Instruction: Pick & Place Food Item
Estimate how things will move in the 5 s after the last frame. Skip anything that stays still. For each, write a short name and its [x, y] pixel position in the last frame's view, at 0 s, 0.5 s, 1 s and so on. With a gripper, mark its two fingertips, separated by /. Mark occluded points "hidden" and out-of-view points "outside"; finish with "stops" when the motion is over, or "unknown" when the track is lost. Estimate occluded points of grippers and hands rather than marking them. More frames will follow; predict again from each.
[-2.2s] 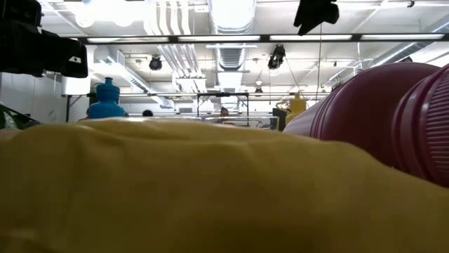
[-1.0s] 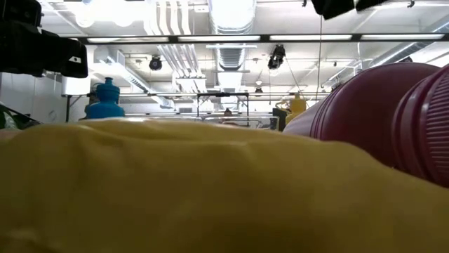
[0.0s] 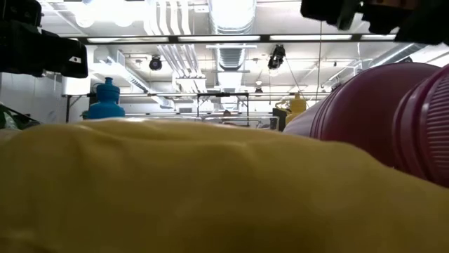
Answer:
maroon water bottle with strap: [389, 129] [389, 129] [376, 132] [341, 138] [307, 145] [317, 147] [338, 148] [357, 148] [376, 148] [390, 147] [388, 149]
yellow soft block: [200, 200] [200, 200] [187, 201] [155, 201] [122, 202] [114, 203] stops
robot's right gripper: [395, 39]/[342, 30] [415, 74]/[313, 37] [408, 94]/[310, 63] [402, 137]/[284, 100] [363, 148]/[268, 126] [355, 144]/[281, 140] [358, 134]/[309, 138] [393, 135]/[358, 148] [408, 121]/[378, 138] [410, 131]/[385, 147] [405, 131]/[382, 146]

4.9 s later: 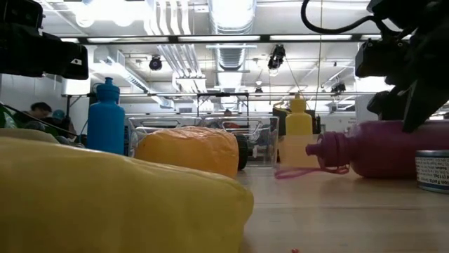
robot's right gripper: [405, 131]/[382, 146] [392, 128]/[374, 142] [392, 119]/[374, 136] [360, 54]/[345, 81] [318, 38]/[304, 66] [313, 105]/[291, 111] [308, 141]/[275, 137] [314, 160]/[279, 150] [304, 174]/[282, 164] [297, 179]/[285, 173] [284, 175]/[283, 174]

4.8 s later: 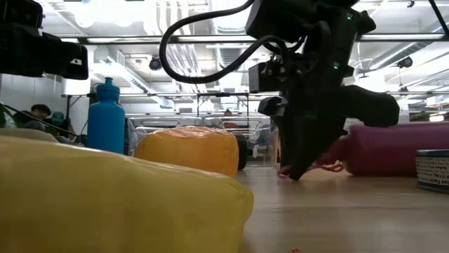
maroon water bottle with strap: [382, 150] [382, 150] [369, 150] [332, 136] [315, 115] [313, 94] [342, 74] [339, 63] [344, 72] [343, 90] [341, 108]
robot's right gripper: [291, 177]/[285, 174] [283, 174]/[283, 174] [272, 131]/[272, 131] [271, 58]/[271, 58] [288, 18]/[288, 18] outside outside outside [323, 1]/[323, 1] [327, 22]/[327, 22] [334, 41]/[334, 41]

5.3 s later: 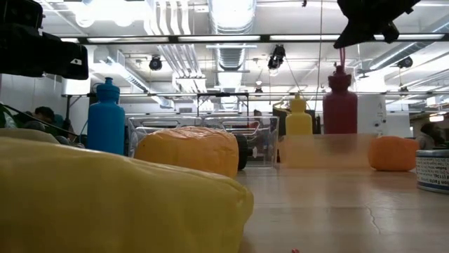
maroon water bottle with strap: [340, 118] [345, 126] [344, 127] [339, 128] [333, 130] stops
robot's right gripper: [335, 48]/[335, 48] [337, 64]/[337, 64] [338, 69]/[338, 69] [331, 74]/[331, 74] [327, 81]/[327, 81] [326, 81]/[326, 81] [326, 81]/[326, 81] [325, 78]/[328, 79] [323, 78]/[332, 81] [322, 61]/[330, 66] [322, 31]/[326, 40]

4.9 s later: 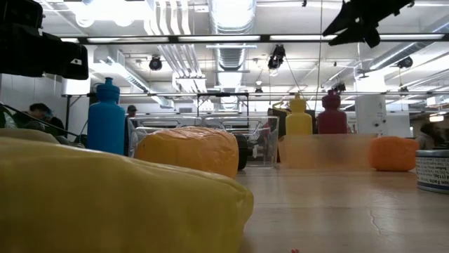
clear bottle with black cap: [191, 150] [191, 150] [191, 150] [191, 150] [191, 150] [191, 150] [191, 150] [191, 150] [191, 149] [182, 150] [174, 150]
robot's right gripper: [322, 36]/[328, 44] [322, 12]/[321, 25] [302, 11]/[305, 23] [254, 46]/[266, 57] [194, 70]/[213, 78] [175, 102]/[194, 109] [173, 105]/[192, 111] [175, 118]/[193, 124] [173, 122]/[192, 129] [157, 75]/[179, 89] [213, 43]/[233, 53]

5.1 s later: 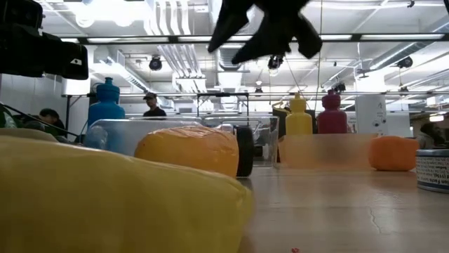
robot's right gripper: [214, 52]/[234, 62] [204, 105]/[226, 115] [203, 109]/[224, 119] [242, 42]/[256, 52] [278, 95]/[285, 101] [257, 122]/[265, 123] [262, 128]/[269, 131] [262, 128]/[270, 133] [263, 129]/[271, 133] [263, 132]/[275, 137] [264, 136]/[275, 140]

